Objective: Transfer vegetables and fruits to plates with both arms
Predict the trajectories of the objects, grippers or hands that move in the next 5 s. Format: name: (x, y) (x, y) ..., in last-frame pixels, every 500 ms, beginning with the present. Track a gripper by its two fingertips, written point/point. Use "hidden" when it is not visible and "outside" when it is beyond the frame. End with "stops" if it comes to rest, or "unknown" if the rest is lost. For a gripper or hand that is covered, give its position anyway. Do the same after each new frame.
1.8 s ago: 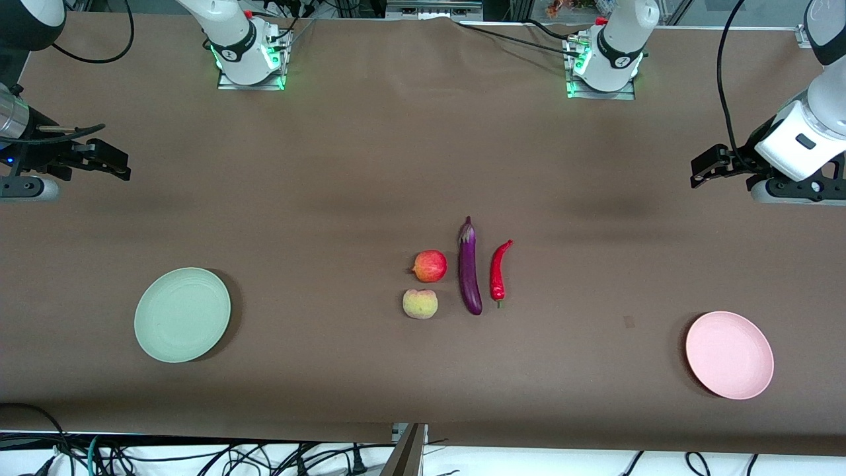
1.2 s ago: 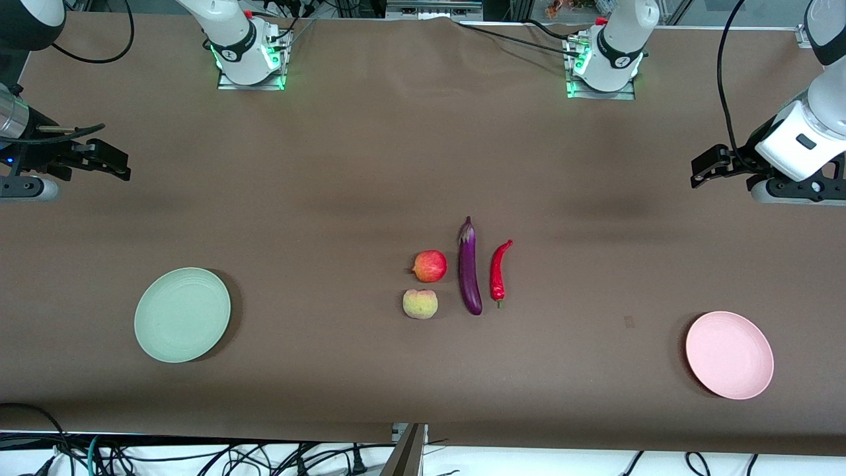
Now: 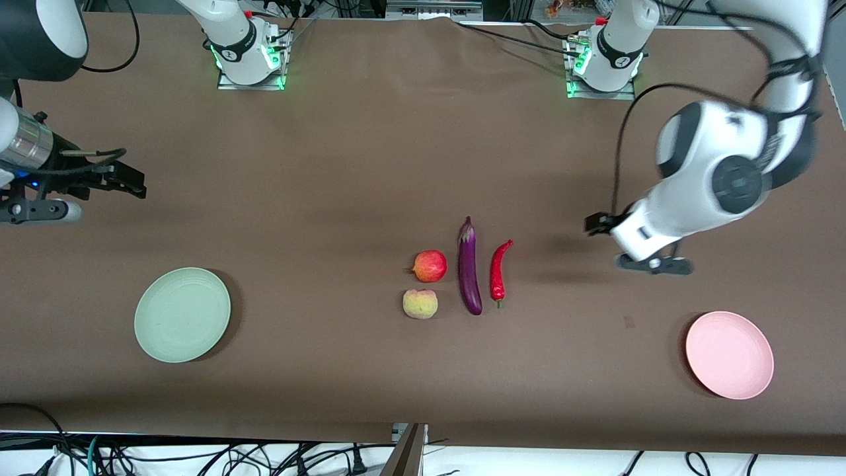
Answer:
red chili pepper: (498, 271) (498, 271) (498, 271) (498, 272) (499, 272) (580, 280) (705, 299) (761, 328) (757, 339) (751, 346) (744, 350)
yellow-pink peach: (420, 304) (420, 304) (420, 304) (420, 304) (420, 304) (420, 304) (420, 304) (420, 304) (421, 305) (410, 309) (388, 313)
robot's left gripper: (591, 232)/(633, 236) (515, 257)/(552, 264) (495, 264)/(529, 272) (485, 268)/(516, 275) (495, 273)/(504, 275) (574, 277)/(585, 278) (693, 290)/(705, 290) (750, 319)/(762, 319) (744, 334)/(755, 334) (742, 343)/(754, 343) (733, 346)/(766, 346)
robot's right gripper: (89, 196)/(141, 194) (105, 215)/(154, 214) (151, 252)/(194, 252) (238, 277)/(276, 283) (319, 287)/(353, 298) (365, 293)/(397, 303) (395, 293)/(427, 301) (399, 293)/(431, 299) (405, 296)/(433, 301) (406, 298)/(431, 302) (372, 305)/(400, 310)

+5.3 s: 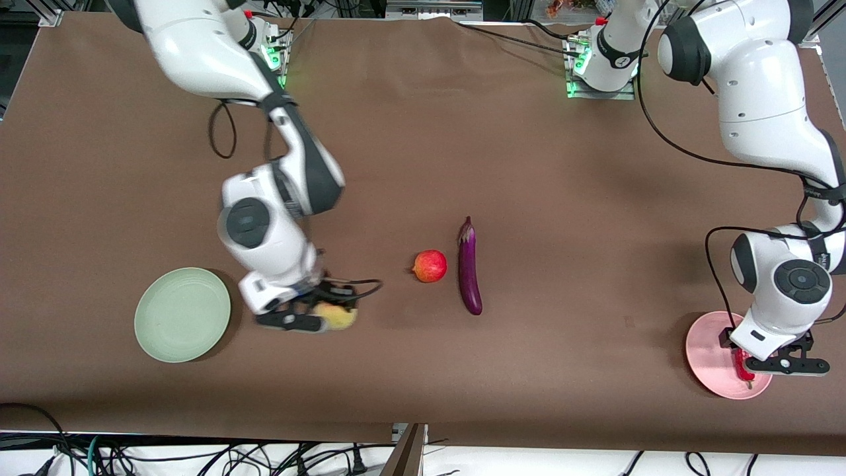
purple eggplant: (469, 268) (469, 268) (469, 268) (469, 268) (469, 268) (475, 269) (526, 276) (626, 292) (707, 320) (727, 340) (726, 342)
yellow-pink peach: (336, 315) (237, 312) (186, 309) (190, 314) (188, 323) stops
red pomegranate: (430, 266) (430, 266) (430, 266) (430, 266) (430, 266) (430, 266) (430, 266) (430, 266) (429, 266) (429, 267) (412, 272)
robot's left gripper: (734, 349)/(782, 350) (672, 306)/(718, 311) (555, 267)/(596, 276) (465, 252)/(501, 257) (453, 250)/(487, 252) (462, 258)/(478, 259) (507, 262)/(521, 260) (620, 283)/(635, 281) (690, 309)/(706, 307) (714, 328)/(729, 327) (713, 332)/(729, 332)
robot's right gripper: (318, 305)/(348, 309) (191, 312)/(221, 309) (166, 306)/(193, 301) (169, 310)/(197, 305) (169, 317)/(204, 309) (250, 301)/(287, 302) (319, 285)/(355, 293) (388, 271)/(420, 282) (400, 265)/(433, 276) (412, 259)/(445, 269) (412, 262)/(444, 271)

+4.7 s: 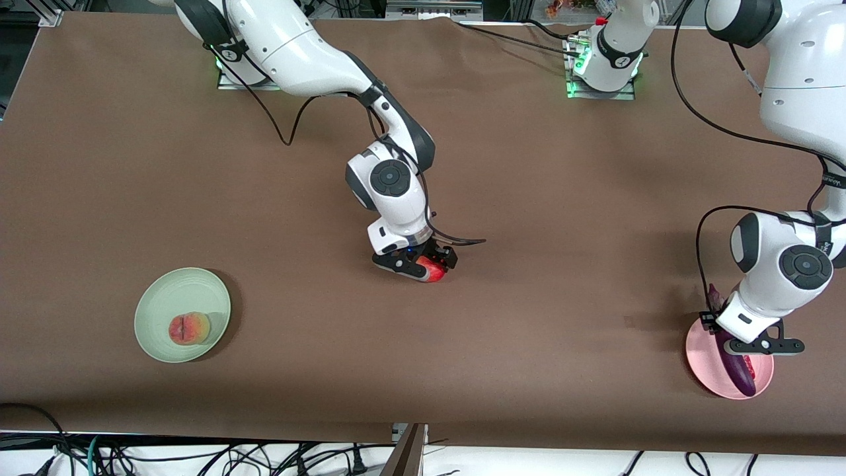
red pomegranate: (430, 267) (403, 274) (375, 281) (334, 287) (267, 292) (202, 296) (192, 298) (186, 297) stops
robot's left gripper: (712, 330)/(728, 330) (710, 333)/(733, 332) (710, 339)/(753, 339) (701, 316)/(749, 318) (695, 262)/(742, 264) (721, 224)/(777, 227) (718, 189)/(775, 191) (713, 179)/(766, 180) stops
robot's right gripper: (413, 259)/(445, 269) (414, 262)/(444, 271) (404, 270)/(433, 279) (294, 290)/(328, 295) (188, 301)/(224, 299) (183, 297)/(218, 295) (169, 298)/(203, 295) (167, 303)/(201, 300) (139, 301)/(181, 298) (92, 273)/(141, 268) (61, 241)/(116, 237)

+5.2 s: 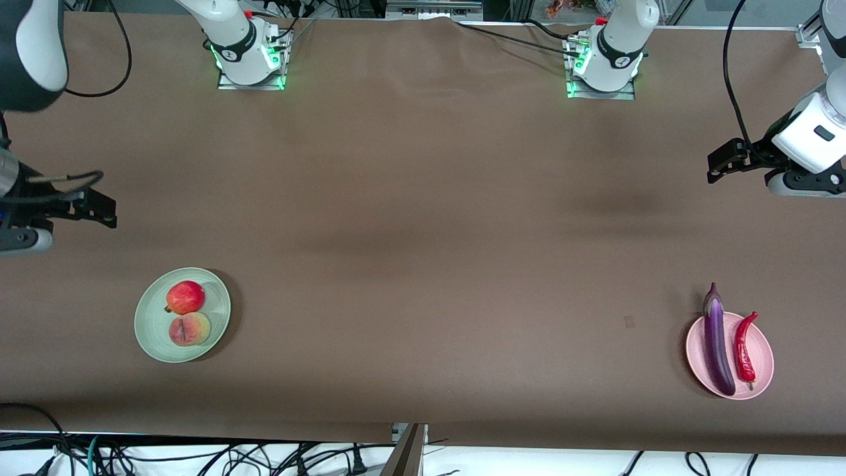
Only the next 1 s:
robot's right gripper: (53, 229)/(111, 223) (49, 203)/(108, 198) (69, 193)/(126, 187)

